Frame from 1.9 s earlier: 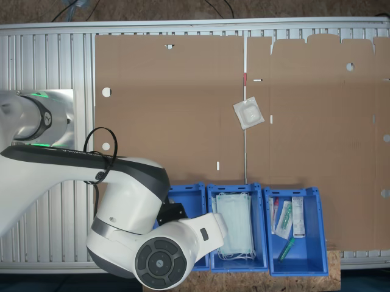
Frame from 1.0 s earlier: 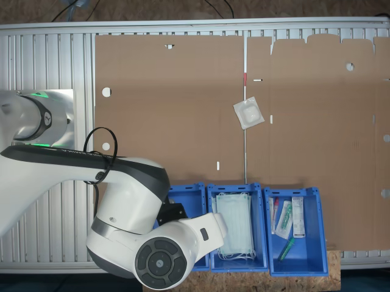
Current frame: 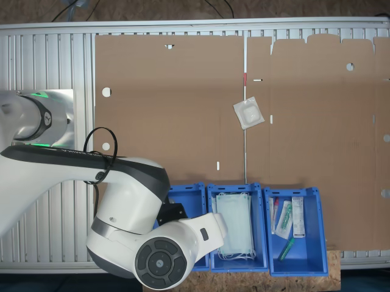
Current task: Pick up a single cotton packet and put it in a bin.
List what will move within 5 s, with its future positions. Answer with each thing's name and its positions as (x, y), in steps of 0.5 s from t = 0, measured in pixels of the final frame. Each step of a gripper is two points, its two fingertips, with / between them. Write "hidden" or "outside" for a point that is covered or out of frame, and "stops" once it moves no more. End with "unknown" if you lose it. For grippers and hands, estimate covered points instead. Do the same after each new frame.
gripper: (202, 227)/(172, 239) (202, 227)/(172, 239) (202, 227)/(172, 239) (203, 225)/(173, 237) (233, 161)/(204, 179) (244, 74)/(217, 98) (245, 53)/(218, 77) (242, 70)/(216, 91) (261, 89)/(234, 108) (262, 98)/(237, 116) (264, 103)/(241, 119)

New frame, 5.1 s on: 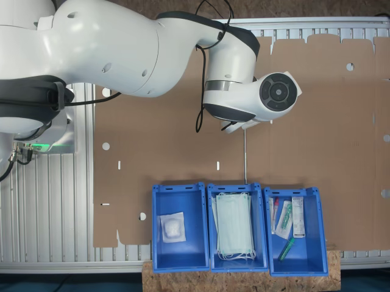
gripper: (264, 104)/(240, 119) (265, 103)/(242, 118) (264, 103)/(242, 117) (263, 106)/(241, 120) (265, 108)/(243, 122) (265, 108)/(243, 122) (265, 108)/(243, 122) (265, 108)/(243, 122) (261, 111)/(247, 119) (255, 114)/(252, 116) (256, 113)/(253, 115)

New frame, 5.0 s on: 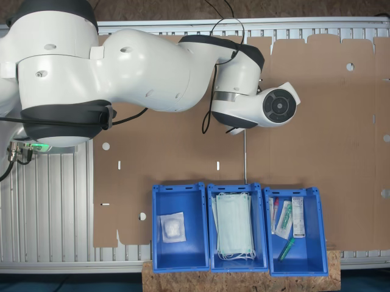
gripper: (256, 113)/(253, 115) (257, 103)/(254, 105) (249, 113)/(245, 116) (226, 164)/(222, 166) (204, 213)/(200, 215) (189, 234)/(185, 236) (189, 237)/(185, 238) (190, 238)/(186, 239) (190, 238)/(186, 240) (193, 237)/(182, 242) (202, 233)/(173, 247)

